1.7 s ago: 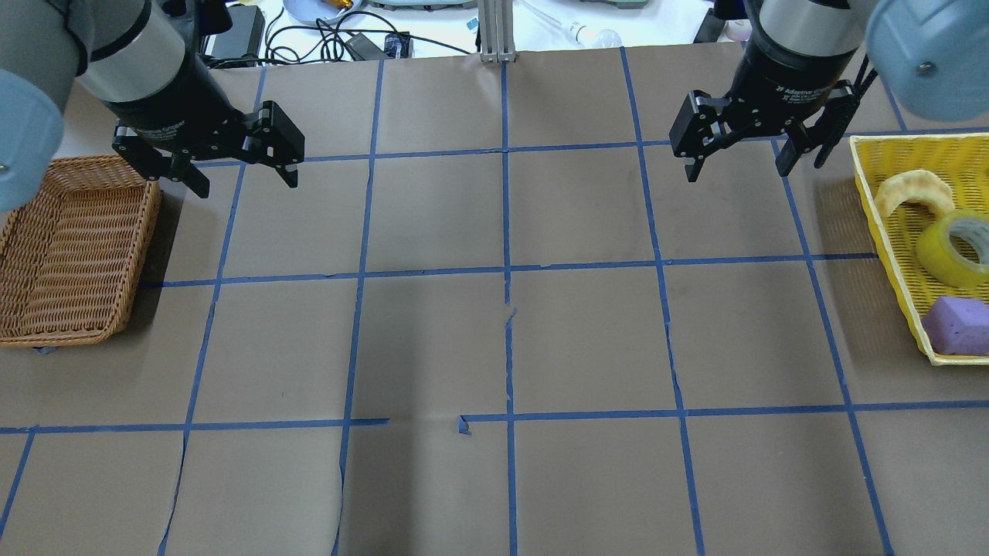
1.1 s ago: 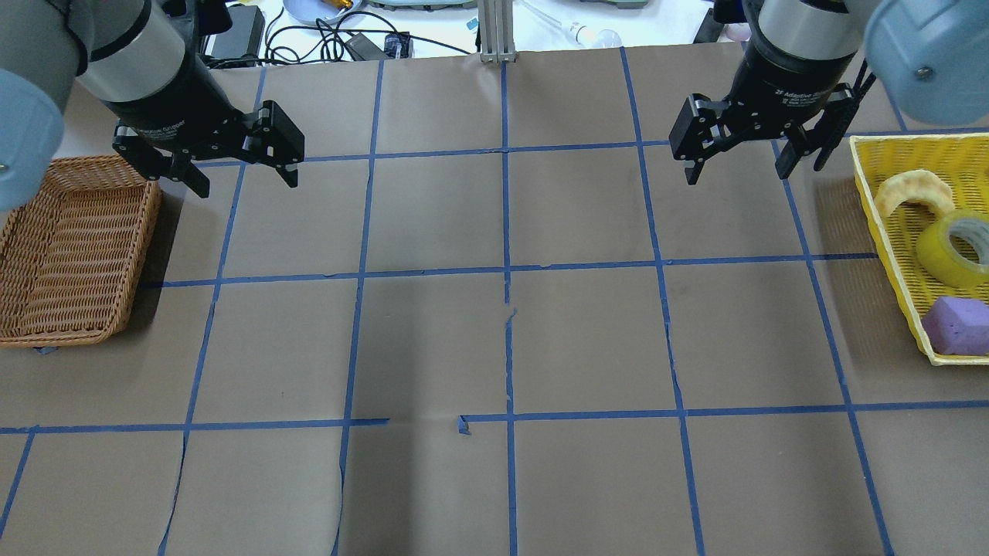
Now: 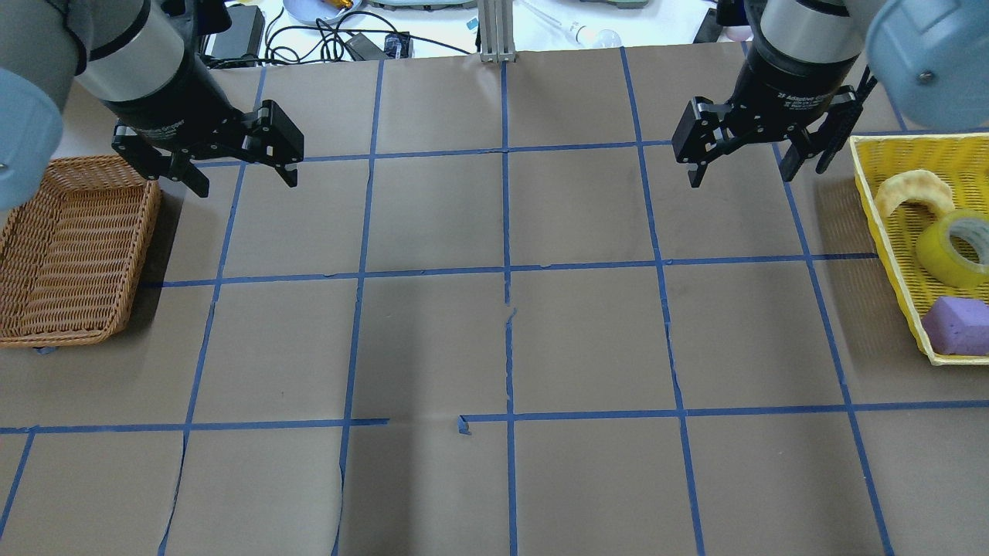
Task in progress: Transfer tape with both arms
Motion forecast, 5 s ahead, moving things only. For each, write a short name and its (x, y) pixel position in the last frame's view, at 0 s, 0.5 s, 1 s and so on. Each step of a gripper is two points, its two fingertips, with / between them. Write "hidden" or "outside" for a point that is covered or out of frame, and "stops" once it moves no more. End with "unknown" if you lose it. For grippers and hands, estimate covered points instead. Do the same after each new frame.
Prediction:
robot's right gripper: (695, 181)/(780, 176) (698, 181)/(782, 176) (700, 182)/(784, 177) (699, 182)/(782, 177) (704, 180)/(787, 176) (809, 168)/(887, 170) (915, 170)/(983, 168) (914, 211)/(975, 208) (916, 241)/(979, 238) (933, 252)/(980, 250) (938, 248)/(953, 248)

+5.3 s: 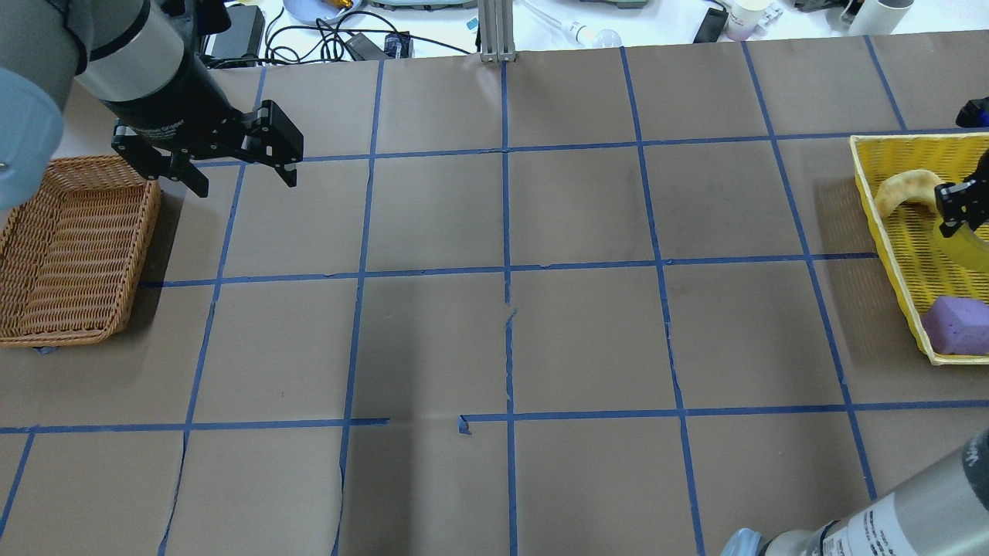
yellow tape roll: (977, 235) (792, 210) (635, 201) (550, 236) (510, 251) (505, 253) (504, 253) (504, 253) (496, 237) (486, 218) (435, 192)
robot's left gripper: (209, 190)/(290, 180) (210, 190)/(290, 180) (209, 190)/(290, 180) (205, 187)/(286, 177) (196, 182)/(275, 170) (227, 199)/(296, 182) (353, 246)/(397, 204) (468, 261)/(496, 215) (458, 274)/(494, 236) (461, 269)/(479, 255) (422, 191)/(433, 184)
robot's right gripper: (948, 230)/(963, 229) (836, 171)/(851, 171) (570, 197)/(584, 199) (491, 238)/(504, 240) (473, 248)/(486, 250) (469, 228)/(514, 232) (592, 196)/(657, 194) (672, 204)/(746, 194) (684, 184)/(760, 175) (688, 178)/(768, 170) (692, 183)/(773, 174)

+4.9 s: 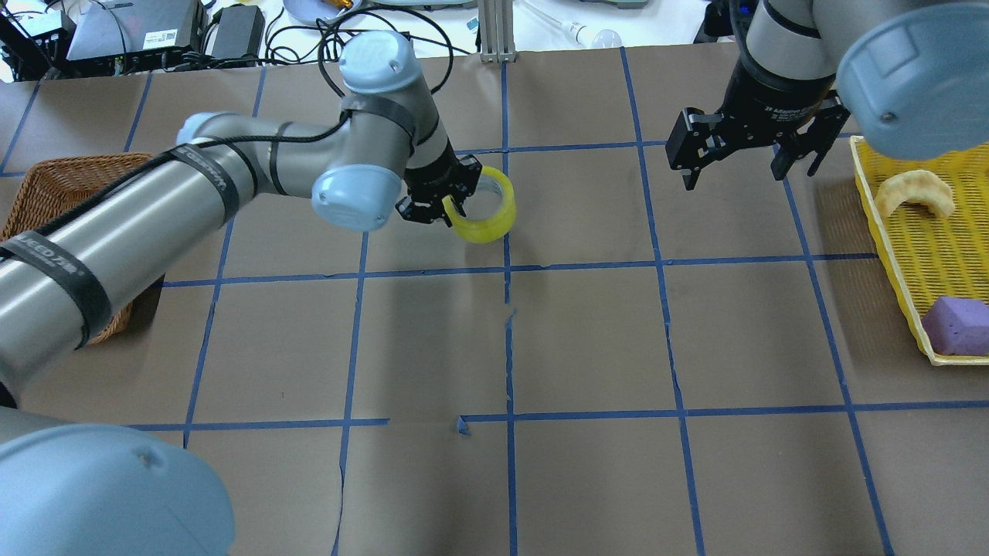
yellow tape roll: (479, 204) (325, 163) (164, 181) (71, 224) (77, 242) stops
robot's left gripper: (447, 220)/(457, 213) (315, 146)/(328, 141) (95, 168)/(108, 170) (22, 220)/(33, 223) (25, 200)/(54, 211) (72, 116)/(135, 133) (177, 123)/(258, 133) (202, 165)/(287, 174) (214, 172)/(297, 179) stops

